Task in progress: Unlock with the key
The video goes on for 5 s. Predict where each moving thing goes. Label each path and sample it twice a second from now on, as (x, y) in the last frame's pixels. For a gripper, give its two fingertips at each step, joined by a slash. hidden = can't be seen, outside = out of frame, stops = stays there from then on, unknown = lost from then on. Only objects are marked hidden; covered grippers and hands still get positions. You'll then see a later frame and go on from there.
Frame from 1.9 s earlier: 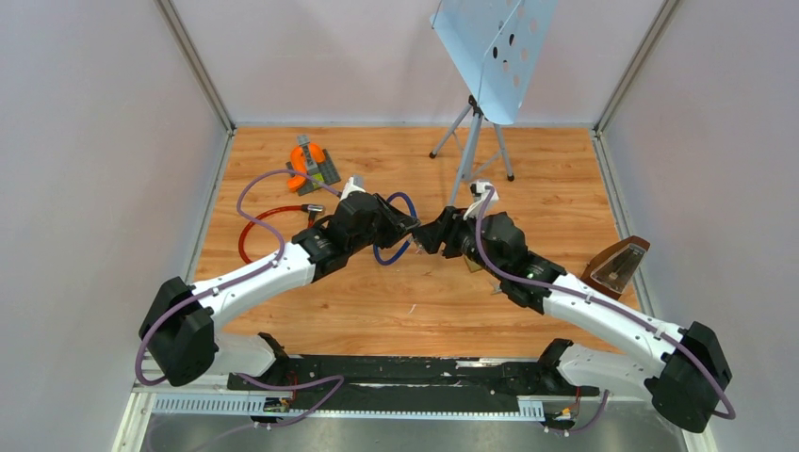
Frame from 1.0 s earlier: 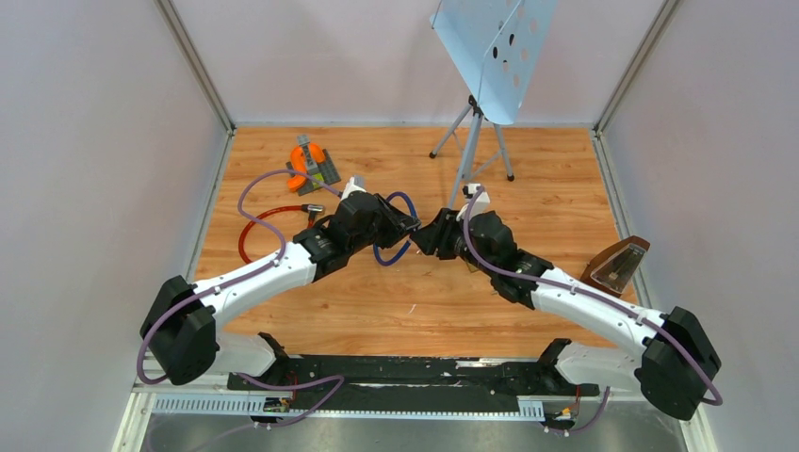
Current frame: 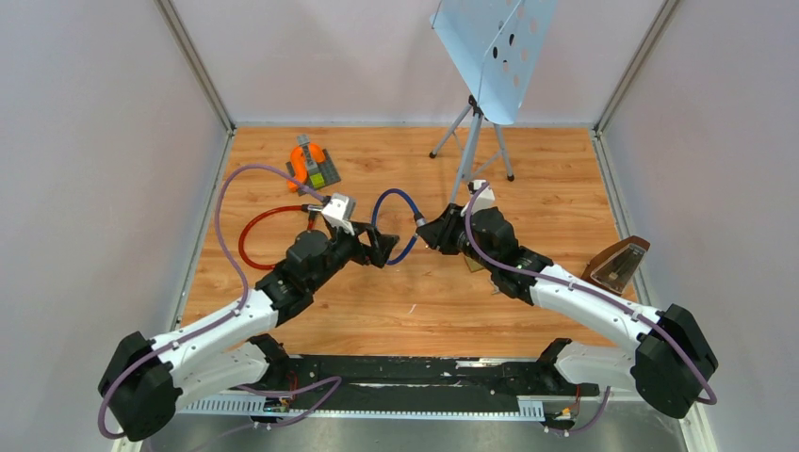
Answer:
blue cable lock: (396, 227) (404, 224) (412, 220) (415, 218) (409, 215) (398, 209) (398, 206) (405, 211) stops
robot's left gripper: (368, 224)/(397, 235) (411, 238)/(422, 251) (419, 260)/(421, 263) (376, 235)/(404, 257) (322, 202)/(359, 212) (267, 217)/(304, 211) (266, 220)/(301, 211) (261, 220)/(297, 211) (262, 217)/(298, 208) (276, 230)/(309, 219) (296, 220)/(320, 212)
robot's right gripper: (419, 230)/(424, 231) (418, 230)/(424, 231) (454, 207)/(459, 208) (455, 218)/(460, 220) (435, 208)/(440, 209) (409, 167)/(413, 167) (400, 172)/(408, 174) (394, 175)/(417, 172) (421, 211)/(448, 202) (437, 245)/(463, 239) (437, 253)/(462, 246)

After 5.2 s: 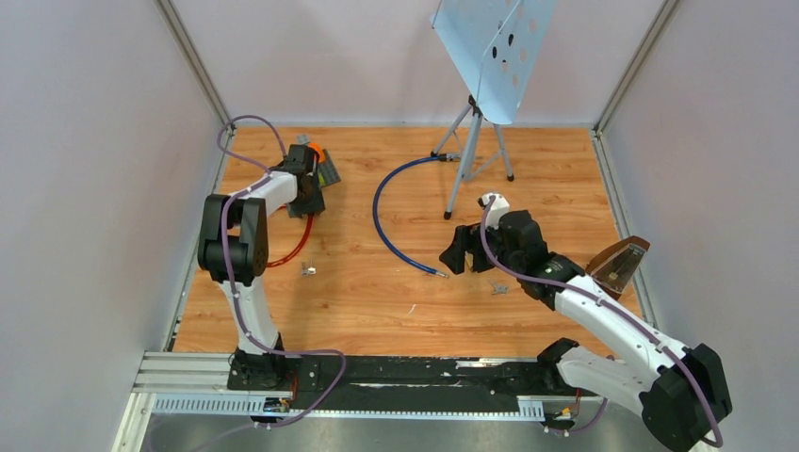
red cable lock: (278, 234) (317, 232) stops
small silver keys: (308, 268) (310, 271) (308, 272) (308, 272) (308, 272) hidden (359, 269) (392, 241) (400, 234) stops
robot's left gripper: (301, 216)/(318, 212) (354, 230)/(354, 230) (331, 238)/(351, 255) (299, 252)/(328, 251) (296, 270)/(313, 265) (314, 272)/(314, 272) (362, 255)/(362, 255) (395, 237)/(395, 237) (401, 233)/(401, 233) stops
robot's right gripper: (441, 257)/(466, 250) (443, 261)/(467, 253) (443, 262)/(468, 254) (444, 261)/(468, 253) (444, 263)/(468, 255) (444, 264)/(468, 255) (435, 261)/(456, 252) (418, 240)/(428, 238) (411, 235)/(415, 234) (407, 238)/(409, 237) (407, 236)/(407, 236)

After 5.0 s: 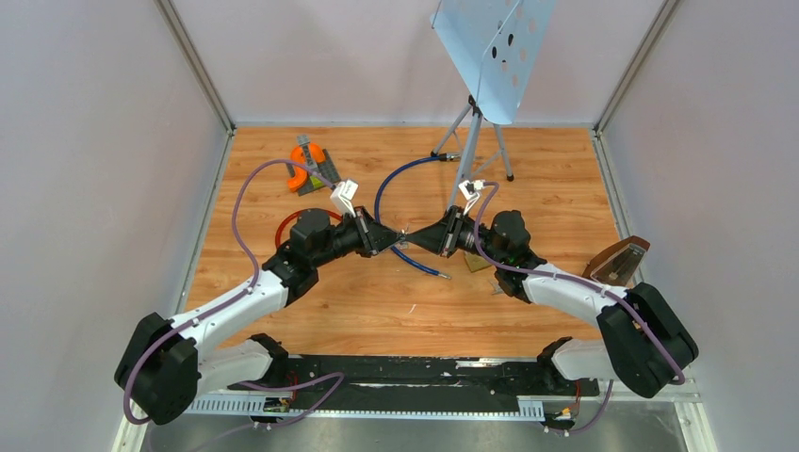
robot's left gripper: (404, 235)/(404, 235) (388, 233)/(401, 237) (394, 215)/(408, 226) (416, 231)/(417, 234) (416, 229)/(416, 229) (408, 207)/(408, 207) (411, 201)/(411, 201) stops
robot's right gripper: (407, 236)/(407, 236) (409, 235)/(409, 235) (410, 241)/(411, 241) (410, 245)/(410, 245) (412, 241)/(415, 234) (417, 226)/(421, 221) (421, 224)/(423, 218) (419, 218)/(420, 214) stops

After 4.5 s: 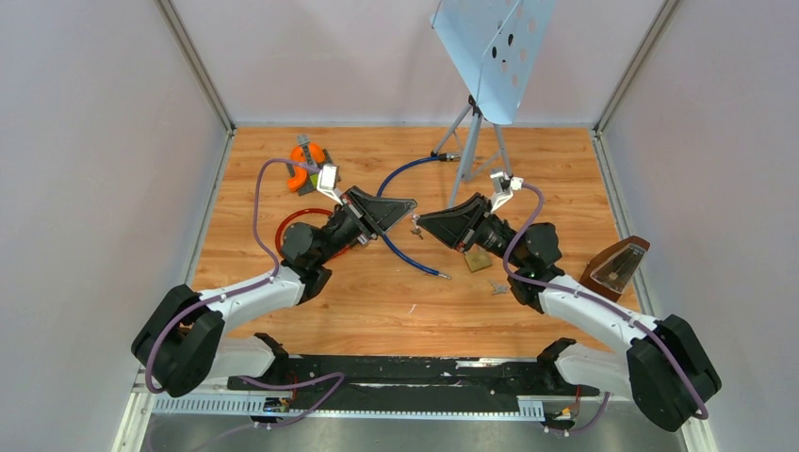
red cable lock: (321, 236) (321, 236) (321, 236) (321, 236) (318, 237) (315, 238) (324, 244) (333, 244) (340, 242) stops
small silver keys: (416, 227) (415, 227) (415, 229) (417, 233) (414, 235) (410, 239) (406, 245) (399, 248) (392, 250) stops
robot's left gripper: (415, 201)/(415, 201) (414, 200)/(414, 200) (379, 197)/(399, 195) (328, 233)/(362, 223) (335, 238)/(360, 230) (348, 237)/(358, 233) (360, 244)/(360, 244) (364, 226)/(364, 226) (365, 220)/(365, 220) stops
robot's right gripper: (418, 218)/(418, 217) (417, 218)/(417, 218) (421, 219)/(422, 219) (421, 230)/(421, 230) (417, 233)/(418, 233) (416, 236)/(416, 236) (410, 241)/(410, 241) (400, 244)/(400, 244) (394, 245)/(394, 245) stops

